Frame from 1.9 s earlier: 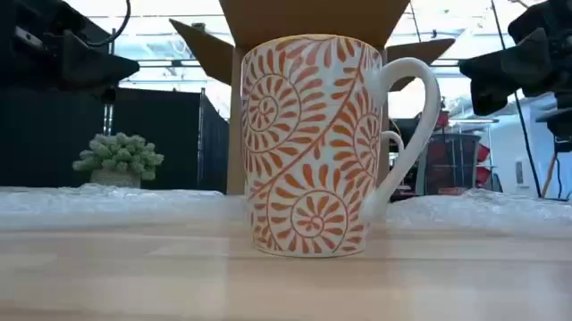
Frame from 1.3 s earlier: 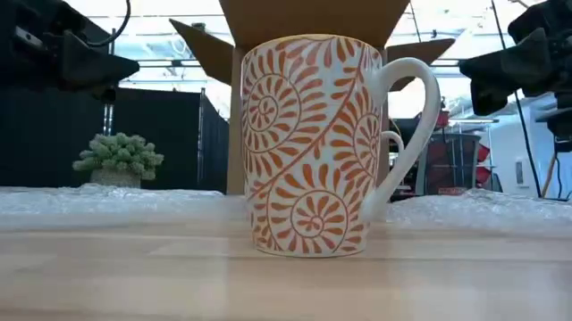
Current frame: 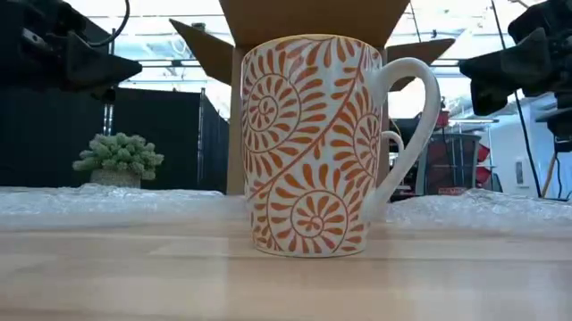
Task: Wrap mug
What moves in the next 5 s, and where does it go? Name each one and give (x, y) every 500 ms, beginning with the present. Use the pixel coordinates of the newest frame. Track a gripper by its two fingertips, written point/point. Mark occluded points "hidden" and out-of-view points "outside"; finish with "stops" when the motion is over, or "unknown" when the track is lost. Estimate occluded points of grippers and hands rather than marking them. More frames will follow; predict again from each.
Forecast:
bubble wrap sheet: (490, 210) (490, 210) (490, 210) (490, 210) (490, 210) (494, 207) (517, 190) (522, 177) (515, 198) (508, 218) (508, 222)
left gripper: (142, 67)/(113, 103) (142, 51)/(113, 102) (142, 34)/(111, 99) (144, 39)/(110, 102) (144, 48)/(108, 106) (145, 52)/(107, 109) (146, 50)/(107, 108) (146, 49)/(107, 107) (147, 51)/(106, 108) stops
right gripper: (459, 66)/(478, 114) (459, 45)/(476, 104) (470, 0)/(479, 72) (469, 20)/(489, 76) (533, 111)/(541, 129) (570, 169)/(570, 165) (562, 120)/(570, 121) (570, 54)/(570, 57) (570, 124)/(570, 125) (570, 193)/(570, 194) (570, 220)/(570, 220)

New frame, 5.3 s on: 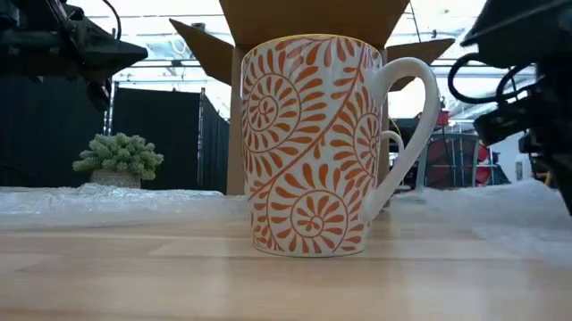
red patterned mug: (354, 167) (354, 167) (354, 167) (354, 167) (355, 166) (366, 143) (442, 105) (543, 107) (545, 134) (547, 161) (548, 166)
open cardboard box: (309, 95) (309, 95) (308, 94) (303, 95) (294, 98) (293, 96) stops
right gripper: (570, 218)/(570, 218) (505, 176)/(520, 181) (433, 108)/(446, 103) (372, 104)/(393, 101) (361, 139)/(376, 139) (372, 132)/(383, 131) (444, 87)/(455, 86) (540, 78)/(552, 78) (540, 105)/(557, 105) (540, 133)/(562, 133) (556, 101)/(570, 101)

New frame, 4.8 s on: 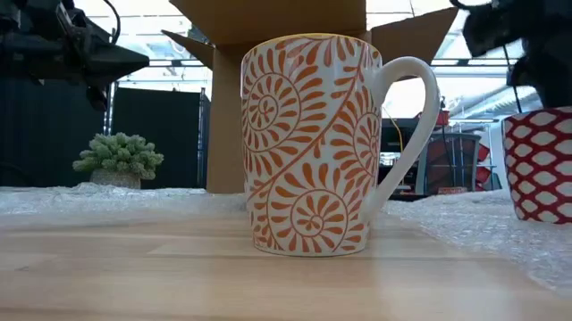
bubble wrap sheet: (513, 227) (513, 227) (513, 227) (513, 227) (513, 227) (513, 227) (513, 227) (512, 224) (509, 219) (507, 214) (504, 204)
right gripper: (545, 119)/(568, 119) (570, 76)/(570, 76) outside outside outside outside outside outside outside outside outside

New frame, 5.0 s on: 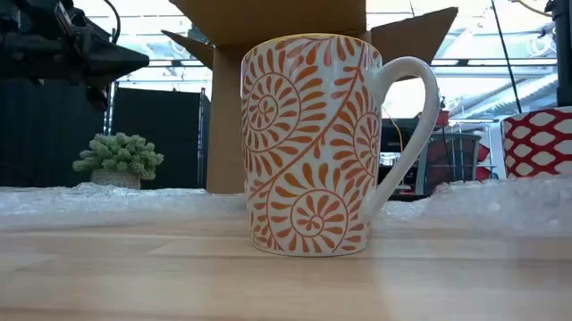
bubble wrap sheet: (504, 204) (507, 141) (500, 132) (500, 142) (499, 153) (499, 163) (502, 163) (504, 163) (507, 166) (506, 158) (506, 155)
left gripper: (149, 60)/(104, 111) (149, 60)/(104, 111) (149, 60)/(104, 111) (166, 47)/(119, 92) (183, 35)/(134, 73) (200, 22)/(149, 54) (200, 26)/(149, 54) stops
right gripper: outside (570, 9)/(570, 12) (505, 64)/(516, 64) (517, 70)/(532, 77) (529, 75)/(548, 90) (542, 80)/(565, 103) (538, 116)/(559, 125) (537, 141)/(556, 141) (538, 147)/(555, 147) (532, 118)/(547, 118) (499, 74)/(509, 76)

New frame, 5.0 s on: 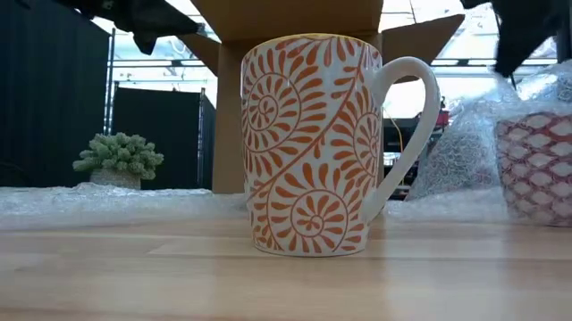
bubble wrap sheet: (506, 155) (509, 159) (513, 171) (512, 167) stops
right gripper: (499, 74)/(509, 76) (517, 109)/(529, 109) (533, 152)/(545, 152) (526, 113)/(537, 112) (519, 75)/(528, 73) outside (570, 85)/(570, 85) (561, 115)/(570, 115) (554, 119)/(570, 119) (549, 100)/(565, 100) (551, 95)/(567, 95)

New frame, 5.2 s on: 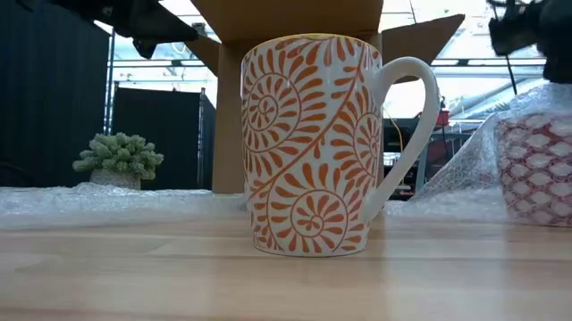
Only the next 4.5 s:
open cardboard box: (300, 93) (300, 93) (299, 93) (299, 93) (298, 93) (295, 93) (292, 93) (290, 93) (282, 93) (270, 93)
left gripper: (198, 35)/(149, 59) (198, 35)/(148, 59) (198, 60)/(162, 77) (199, 86)/(176, 96) (199, 111)/(189, 114) (202, 118)/(193, 121) (205, 125)/(197, 127) (208, 131)/(201, 134) (204, 133)/(198, 138) (195, 134)/(188, 138)
right gripper: (554, 98)/(570, 98) (556, 125)/(570, 125) (495, 125)/(509, 124) (434, 125)/(446, 122) (374, 125)/(382, 121) (372, 128)/(381, 126) (370, 131)/(379, 131) (368, 134)/(377, 136) (360, 135)/(369, 137) (349, 136)/(358, 139)

